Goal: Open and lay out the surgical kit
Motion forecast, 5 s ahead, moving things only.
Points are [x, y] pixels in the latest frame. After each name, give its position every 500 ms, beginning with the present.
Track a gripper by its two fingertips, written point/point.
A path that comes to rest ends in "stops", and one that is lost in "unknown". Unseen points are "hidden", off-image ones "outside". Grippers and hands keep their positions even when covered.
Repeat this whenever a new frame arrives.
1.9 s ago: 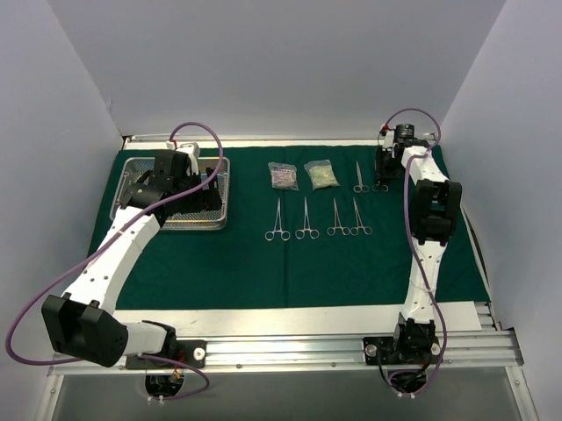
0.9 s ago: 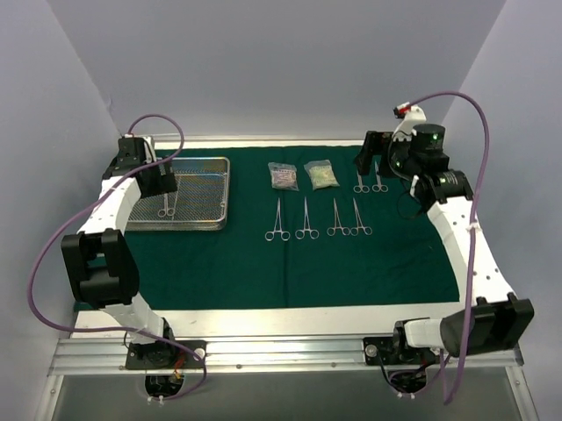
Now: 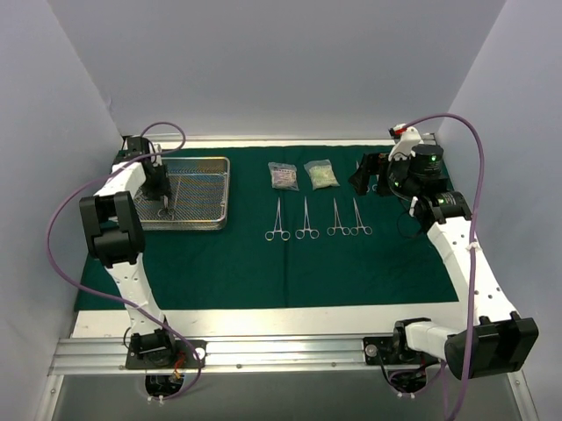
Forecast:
steel surgical scissors: [166, 201] [166, 201] [167, 201] [174, 187] [194, 192] [235, 228] [266, 259] [278, 274] [283, 275] stops
left gripper: [157, 198]/[169, 196] [164, 203]/[170, 203] [165, 204]/[170, 203] [173, 190]/[177, 190] [193, 195]/[197, 194] [233, 231]/[238, 231] [264, 262]/[270, 262] [276, 276]/[282, 276] [280, 277]/[289, 277] [273, 271]/[294, 271] [248, 218]/[273, 216]
right gripper: [353, 190]/[381, 195] [353, 192]/[380, 196] [352, 193]/[380, 197] [353, 193]/[380, 197] [353, 194]/[380, 198] [353, 195]/[380, 200] [351, 197]/[379, 202] [348, 199]/[375, 204] [345, 201]/[372, 206] [345, 202]/[372, 206] [350, 196]/[377, 201]

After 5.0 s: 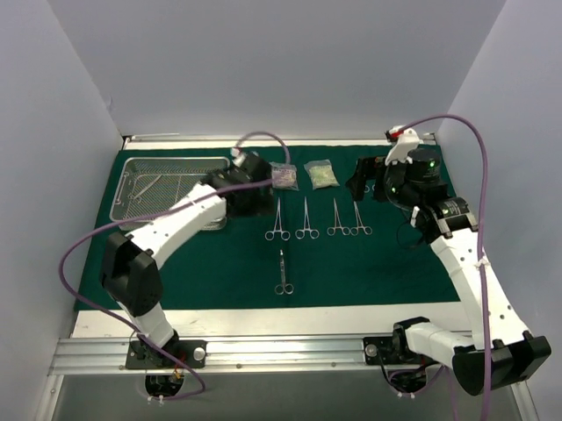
steel surgical scissors: [143, 190] hidden hidden [143, 190] [145, 190] [149, 191] [154, 193] [157, 195] [157, 195] [158, 195] [157, 190]
left gripper: [246, 214]/[271, 212] [170, 177]/[192, 177] [152, 182]/[172, 180] [140, 185]/[160, 183] [143, 191]/[153, 188] [148, 194]/[154, 192] [151, 197]/[159, 196] [152, 196]/[162, 194] [152, 195]/[162, 193] [156, 199]/[162, 198] [156, 194]/[161, 193]
right gripper: [350, 196]/[378, 201] [351, 190]/[378, 195] [342, 188]/[370, 192] [335, 187]/[363, 191] [332, 188]/[360, 192] [333, 191]/[360, 194] [334, 193]/[362, 197] stops

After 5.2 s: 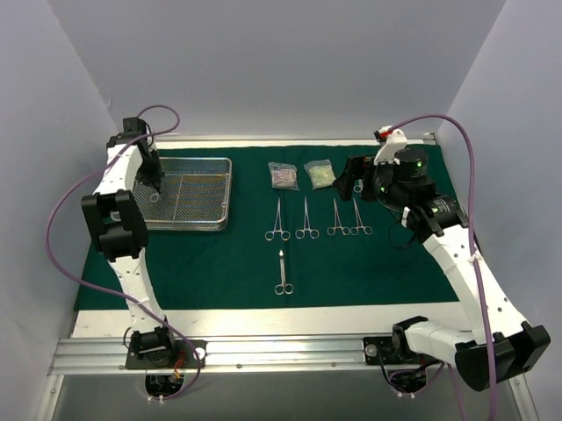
steel surgical scissors: [156, 186] [210, 205] [263, 225] [302, 250] [321, 262] [321, 262] [321, 262] [321, 262] [320, 262] [316, 261] [308, 263]
left gripper: [155, 189]/[160, 189] [209, 208]/[214, 208] [263, 227]/[268, 227] [288, 253]/[302, 252] [284, 258]/[308, 255] [234, 233]/[263, 229] [190, 234]/[219, 229] [176, 245]/[204, 241] stops
right gripper: [338, 196]/[365, 200] [343, 200]/[370, 204] [348, 204]/[375, 208] [351, 210]/[377, 215] [346, 220]/[370, 225] [323, 244]/[344, 246] [310, 258]/[330, 258] [312, 263]/[327, 263] [316, 265]/[324, 265] [313, 264]/[319, 264] [305, 267]/[310, 267]

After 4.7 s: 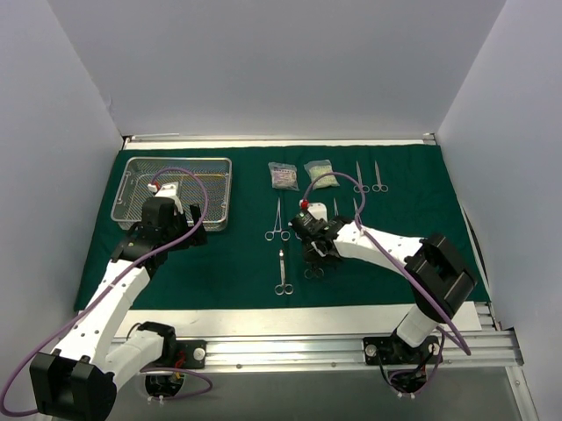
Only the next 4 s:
steel surgical scissors: [313, 261] [303, 266] [304, 270] stops
left gripper: [176, 246]/[205, 242] [176, 246]/[205, 242] [176, 246]/[205, 242] [176, 246]/[205, 242] [176, 246]/[205, 242] [163, 219]/[194, 213] [108, 183]/[146, 208] [61, 189]/[95, 229] [47, 195]/[80, 238]
right gripper: [310, 264]/[315, 264] [300, 269]/[306, 269] [301, 274]/[306, 274] [299, 277]/[309, 277] [294, 276]/[313, 276] [299, 211]/[324, 215] [410, 178]/[432, 192] [469, 188]/[497, 170] [477, 198]/[509, 163]

